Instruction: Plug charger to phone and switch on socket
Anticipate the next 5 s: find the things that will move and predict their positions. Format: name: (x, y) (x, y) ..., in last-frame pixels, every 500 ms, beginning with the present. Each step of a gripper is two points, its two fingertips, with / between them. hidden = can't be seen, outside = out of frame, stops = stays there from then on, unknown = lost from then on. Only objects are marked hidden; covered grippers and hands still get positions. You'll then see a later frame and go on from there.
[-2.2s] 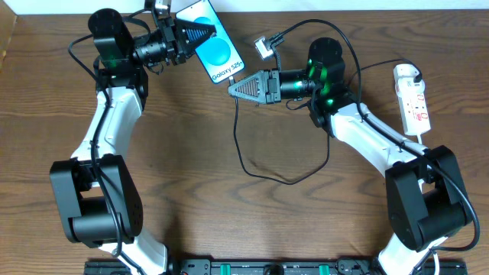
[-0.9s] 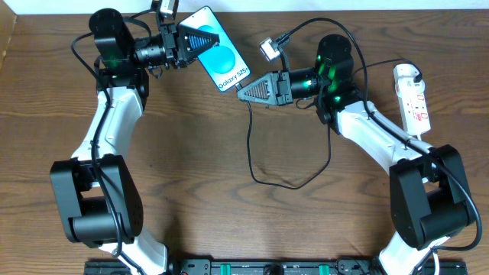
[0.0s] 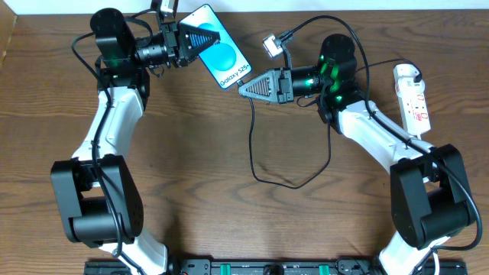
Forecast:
blue-screen smartphone: (215, 47) (216, 47) (216, 47) (225, 54) (221, 102) (220, 132) stops
black charger cable: (319, 125) (319, 125) (319, 125) (322, 128) (324, 144) (325, 155) stops
robot's left gripper: (222, 41)/(223, 41) (223, 42)/(223, 41) (223, 41)/(223, 41) (231, 49)/(231, 49) (216, 91)/(217, 90) (217, 128)/(218, 127) (195, 125)/(212, 120) (140, 71)/(175, 67) (132, 70)/(177, 65) stops
robot's right gripper: (241, 90)/(241, 90) (241, 91)/(241, 91) (241, 89)/(241, 89) (270, 78)/(270, 83) (289, 101)/(302, 106) (276, 110)/(293, 110) (280, 114)/(299, 114) (376, 79)/(376, 79) (446, 96)/(446, 96) (422, 95)/(422, 95) (419, 96)/(419, 96)

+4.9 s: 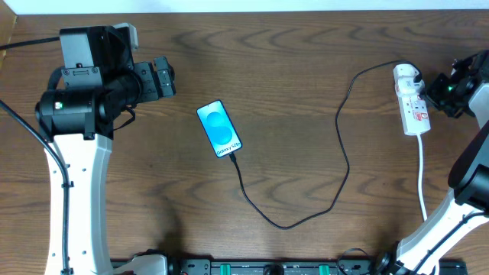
robot's right gripper: (420, 95)/(420, 95) (401, 100)/(401, 100) (427, 95)/(427, 95) (420, 95)/(420, 95) (418, 95)/(418, 95) (418, 95)/(418, 95) (415, 97)/(415, 97) (445, 81)/(446, 82) (435, 135)/(487, 142) (417, 132)/(468, 138) (392, 151)/(432, 159)

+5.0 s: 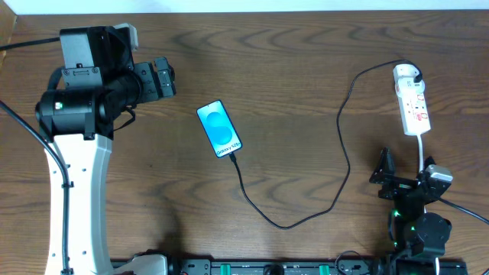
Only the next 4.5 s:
robot's left gripper: (132, 70)/(178, 65) (128, 71)/(174, 66) (116, 125)/(164, 120) (133, 159)/(176, 156) stops

